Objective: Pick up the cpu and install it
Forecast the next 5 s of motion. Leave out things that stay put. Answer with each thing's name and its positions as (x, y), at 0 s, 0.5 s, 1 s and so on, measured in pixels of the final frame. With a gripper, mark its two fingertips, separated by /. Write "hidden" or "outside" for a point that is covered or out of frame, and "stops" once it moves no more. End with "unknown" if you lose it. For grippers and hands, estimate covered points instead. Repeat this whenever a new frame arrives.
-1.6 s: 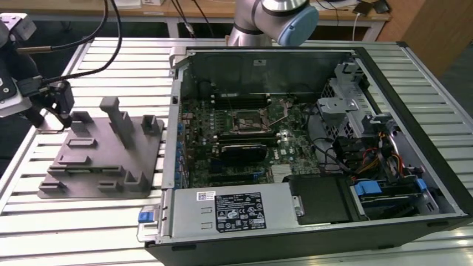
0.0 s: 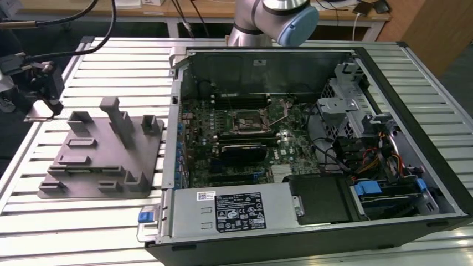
silver square CPU: (41, 111) (37, 107) (32, 103) (28, 98) (24, 93) (19, 88) (16, 84) (13, 80) (11, 78) (11, 78) (17, 77)
gripper: (61, 115)/(36, 115) (58, 111)/(33, 110) (55, 107)/(29, 107) (52, 103)/(26, 102) (49, 98)/(22, 98) (45, 93)/(18, 93) (42, 89)/(14, 89) (39, 85)/(10, 85) (37, 83)/(8, 83) (38, 83)/(9, 82) (43, 83)/(14, 82)

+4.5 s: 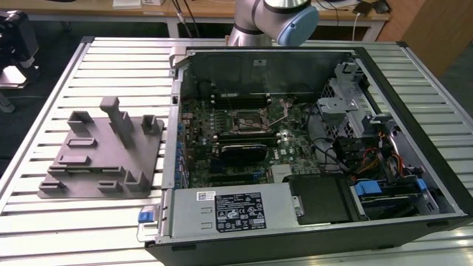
silver square CPU: (11, 78) (17, 77) (27, 77) (38, 77) (50, 77) (62, 77) (76, 76) (90, 76) (105, 76) (120, 75) (134, 75)
gripper: (38, 83)/(9, 82) (43, 83)/(14, 82) (52, 83)/(23, 82) (63, 83)/(34, 82) (74, 83)/(45, 82) (85, 83)/(57, 82) (98, 82)/(70, 82) (112, 82)/(84, 82) (126, 82)/(99, 82) (140, 82)/(113, 82) (154, 82)/(127, 82)

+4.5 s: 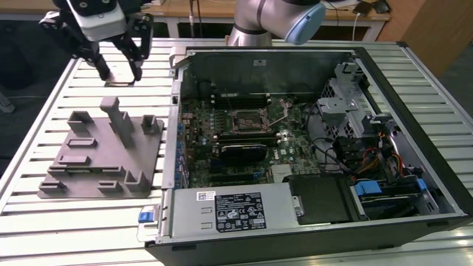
silver square CPU: (120, 75) (134, 75) (148, 75) (161, 75) (175, 75) (188, 75) (200, 75) (212, 75) (223, 75) (235, 75) (242, 76)
gripper: (140, 82)/(113, 82) (154, 82)/(127, 82) (167, 82)/(140, 82) (180, 82)/(153, 82) (192, 82)/(166, 82) (205, 82)/(178, 82) (217, 82)/(191, 82) (231, 82)/(205, 82) (243, 82)/(217, 82) (253, 82)/(228, 82) (254, 82)/(229, 82)

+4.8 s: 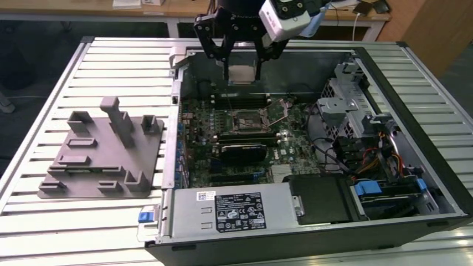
silver square CPU: (242, 75) (242, 77) (242, 80) (243, 83) (243, 87) (244, 92) (246, 94) (247, 97) (248, 99) (248, 100) (249, 102)
gripper: (254, 82)/(229, 82) (255, 82)/(229, 82) (255, 86)/(230, 85) (255, 89)/(230, 89) (255, 93)/(230, 93) (255, 97)/(231, 97) (256, 100)/(233, 100) (258, 102)/(235, 102) (259, 104)/(237, 104) (259, 107)/(237, 107) (259, 108)/(237, 108)

